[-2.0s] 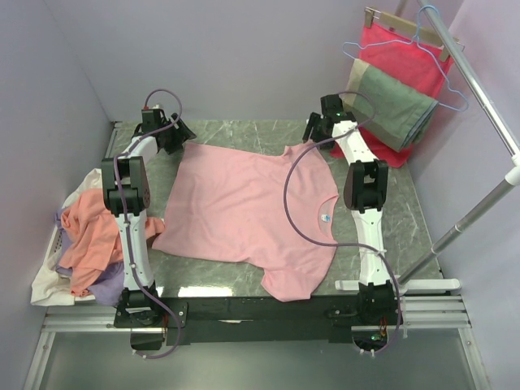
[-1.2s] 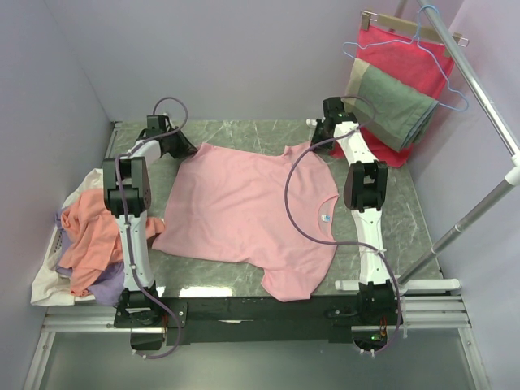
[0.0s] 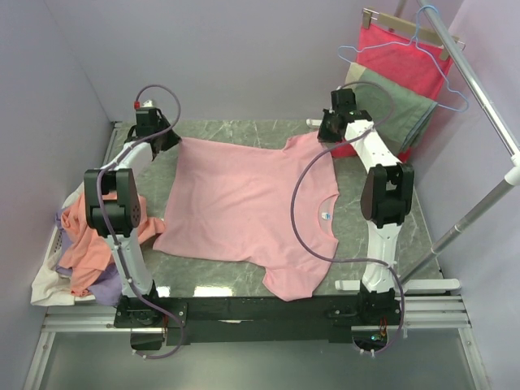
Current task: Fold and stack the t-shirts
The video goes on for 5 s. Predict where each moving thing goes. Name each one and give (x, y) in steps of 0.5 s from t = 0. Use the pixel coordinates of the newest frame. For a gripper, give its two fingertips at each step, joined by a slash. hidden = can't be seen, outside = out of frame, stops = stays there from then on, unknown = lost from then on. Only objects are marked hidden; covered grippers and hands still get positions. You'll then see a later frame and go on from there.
pink t-shirt: (252, 208) (250, 215) (250, 223) (250, 226) (250, 226) (250, 226) (250, 226) (252, 214) (253, 206) stops
robot's left gripper: (180, 139)/(180, 139) (180, 149)/(180, 149) (174, 171)/(174, 171) (163, 188)/(163, 187) (157, 190)/(173, 175) (190, 183)/(203, 172) (182, 185)/(196, 173) (181, 177)/(194, 165) (184, 165)/(197, 152) (184, 156)/(199, 143) (183, 208)/(201, 195)
robot's right gripper: (320, 140)/(320, 140) (318, 165)/(318, 165) (315, 189)/(315, 189) (321, 211)/(321, 211) (306, 194)/(327, 199) (291, 200)/(306, 204) (295, 198)/(312, 203) (295, 175)/(312, 179) (295, 154)/(314, 158) (296, 121)/(316, 125) (305, 175)/(322, 178)

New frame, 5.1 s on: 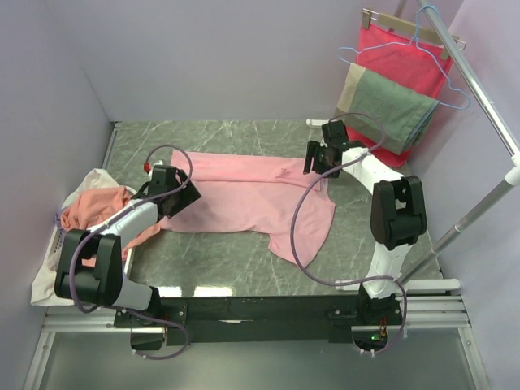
pink t-shirt: (253, 202) (253, 202) (253, 202) (253, 202) (254, 202) (255, 201) (255, 198) (255, 193) (253, 189) (254, 186) (257, 180)
robot's left gripper: (181, 208)/(199, 195) (160, 230)/(180, 213) (163, 237)/(180, 221) (172, 229)/(172, 229) (172, 229)/(172, 229) (172, 229)/(172, 229) (174, 226)/(174, 226) (179, 204)/(179, 204) (182, 191)/(182, 191) (186, 181)/(186, 181) (182, 175)/(187, 172)
robot's right gripper: (305, 173)/(322, 176) (299, 213)/(319, 218) (300, 229)/(319, 236) (301, 247)/(318, 254) (296, 257)/(310, 264) (309, 253)/(309, 253) (320, 240)/(320, 240) (321, 222)/(321, 222) (322, 207)/(322, 207) (320, 195)/(320, 195) (326, 177)/(328, 178)

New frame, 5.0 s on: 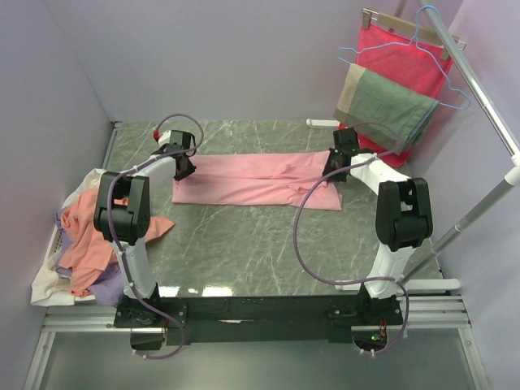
pink t-shirt: (257, 180) (257, 182) (256, 184) (255, 190) (254, 207) (250, 210) (250, 210) (248, 210) (245, 205) (248, 199) (248, 197)
robot's left gripper: (183, 175)/(187, 173) (176, 183)/(192, 174) (203, 163)/(217, 154) (202, 196)/(215, 189) (227, 242)/(242, 237) (237, 157)/(257, 154) (283, 155)/(296, 156) (273, 158)/(285, 157) (254, 148)/(264, 146) (234, 138)/(247, 134) (244, 148)/(259, 146)
robot's right gripper: (326, 179)/(327, 179) (322, 169)/(345, 177) (301, 170)/(320, 180) (289, 159)/(309, 167) (259, 154)/(278, 158) (289, 139)/(312, 142) (283, 204)/(306, 206) (240, 238)/(259, 236) (243, 243)/(265, 241) (271, 227)/(297, 223) (278, 233)/(301, 229)

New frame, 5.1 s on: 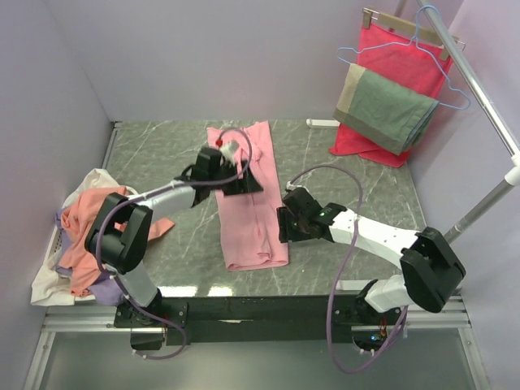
pink t-shirt: (248, 197) (248, 197) (248, 197) (245, 196) (240, 198) (237, 201) stops
robot's left gripper: (246, 190)/(262, 188) (247, 219)/(260, 217) (246, 232)/(246, 232) (240, 231)/(248, 228) (219, 234)/(237, 227) (201, 232)/(222, 220) (194, 229)/(216, 217) (208, 236)/(225, 227) (209, 242)/(225, 232) (200, 247)/(219, 237) (193, 243)/(216, 231)
robot's right gripper: (280, 238)/(295, 236) (275, 245)/(285, 244) (259, 240)/(271, 237) (259, 253)/(269, 249) (260, 254)/(260, 254) (234, 269)/(245, 261) (239, 257)/(254, 251) (251, 242)/(255, 241) (247, 251)/(252, 250) (261, 248)/(268, 246) (266, 237)/(289, 234)

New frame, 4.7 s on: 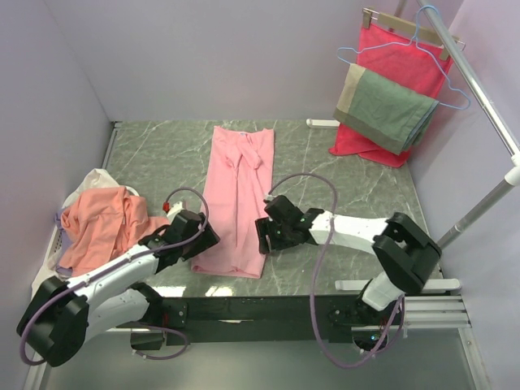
robot's left gripper: (198, 249)/(218, 238) (192, 254)/(214, 241) (193, 265)/(213, 250) (197, 265)/(212, 254) (209, 266)/(209, 265) (194, 260)/(219, 246) (193, 217)/(218, 204) (187, 211)/(211, 198) (186, 214)/(209, 200) stops
robot's right gripper: (260, 250)/(279, 246) (272, 250)/(293, 251) (262, 266)/(274, 269) (256, 270)/(262, 271) (267, 267)/(267, 267) (273, 232)/(292, 231) (253, 147)/(268, 148) (251, 154)/(263, 156) (251, 156)/(260, 158) (251, 160)/(260, 161) (256, 166)/(257, 166)

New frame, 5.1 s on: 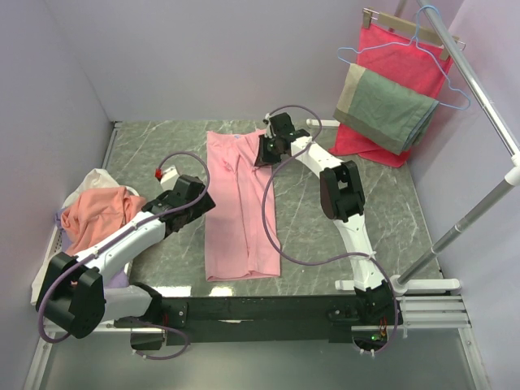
robot's left gripper: (184, 216)/(208, 202) (185, 219)/(209, 206) (187, 219)/(211, 205) (208, 183)/(231, 172) (249, 148)/(268, 142) (238, 154)/(257, 148) (226, 152)/(247, 146) (218, 155)/(240, 148) (219, 155)/(241, 148) (232, 155)/(254, 150) (229, 172)/(251, 167)
robot's right gripper: (255, 166)/(255, 166) (229, 176)/(234, 176) (239, 166)/(252, 164) (243, 149)/(256, 149) (278, 156)/(291, 158) (278, 150)/(292, 151) (276, 157)/(289, 159) (275, 160)/(288, 161) (276, 164)/(288, 165) (277, 165)/(290, 166) (279, 168)/(292, 169)

